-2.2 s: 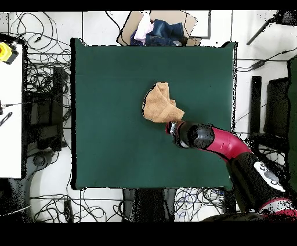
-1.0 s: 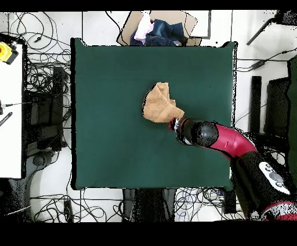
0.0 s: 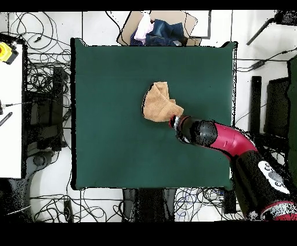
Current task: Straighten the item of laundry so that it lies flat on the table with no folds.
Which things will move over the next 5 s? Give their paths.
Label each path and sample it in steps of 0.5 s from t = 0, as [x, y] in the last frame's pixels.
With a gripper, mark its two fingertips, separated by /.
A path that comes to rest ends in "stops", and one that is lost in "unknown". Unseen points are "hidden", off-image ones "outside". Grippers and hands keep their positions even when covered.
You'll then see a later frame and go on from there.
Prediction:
tan towel: [161, 104] [161, 104] [162, 103] [161, 103] [160, 103] [160, 103] [160, 103] [157, 102] stops
gripper: [173, 118]/[181, 120] [173, 117]/[181, 118] [177, 115]/[177, 115] [178, 114]/[178, 114] [174, 113]/[182, 115] [175, 114]/[183, 115] [175, 114]/[183, 116] [169, 112]/[176, 114] [167, 110]/[173, 112] [169, 111]/[169, 111] [169, 111]/[169, 111]

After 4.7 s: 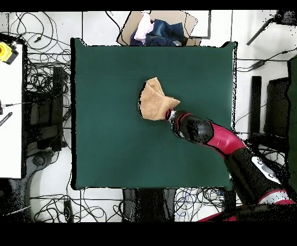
gripper: [169, 111]/[169, 111] [169, 111]/[169, 111] [170, 109]/[170, 109] [163, 110]/[163, 110] [163, 100]/[173, 102] [176, 90]/[185, 93] [171, 92]/[180, 95] [171, 95]/[179, 98] [176, 98]/[183, 101] [174, 98]/[181, 102] [165, 94]/[172, 97]

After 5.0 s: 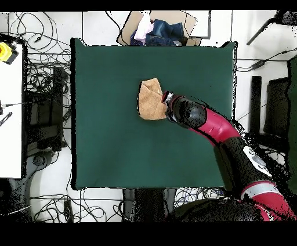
gripper: [165, 94]/[172, 97] [164, 93]/[171, 96] [167, 88]/[174, 92] [171, 88]/[173, 89] [173, 89]/[173, 89] [169, 87]/[177, 90] [170, 85]/[178, 88] [163, 85]/[171, 87] [159, 88]/[167, 91] [158, 90]/[166, 93] [164, 93]/[172, 95]

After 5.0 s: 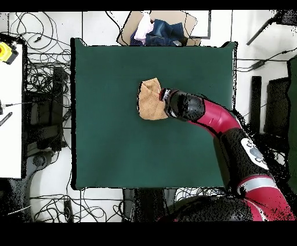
gripper: [164, 93]/[172, 95] [169, 94]/[176, 96] [167, 90]/[174, 93] [160, 97]/[168, 100] [159, 101]/[167, 103] [162, 100]/[167, 101] [164, 101]/[164, 101] [163, 100]/[166, 101] [162, 97]/[170, 99] [162, 96]/[170, 98] [159, 98]/[166, 101]

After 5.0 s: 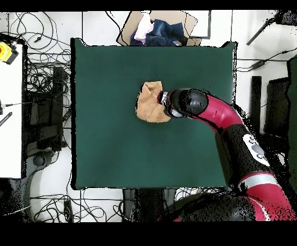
tan towel: [154, 104] [152, 104] [151, 104] [151, 104] [152, 103] [159, 93] [166, 88] [178, 83] [179, 93] [175, 98] [175, 99]
gripper: [159, 98]/[166, 101] [152, 100]/[160, 102] [147, 101]/[153, 103] [149, 102]/[149, 102] [150, 100]/[150, 100] [155, 90]/[156, 90] [163, 79]/[164, 79] [176, 73]/[176, 73] [177, 83]/[177, 83] [173, 88]/[174, 88] [176, 87]/[183, 90]

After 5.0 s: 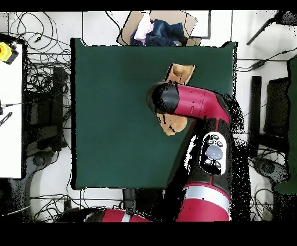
tan towel: [175, 99] [167, 99] stops
gripper: [176, 87]/[183, 90] [178, 88]/[187, 92] [181, 82]/[190, 87] [186, 75]/[195, 79] [184, 73]/[193, 77] [187, 69]/[196, 73] [184, 79]/[192, 82] [175, 98]/[183, 102] [175, 98]/[183, 102] [176, 87]/[183, 91] [174, 83]/[181, 87]

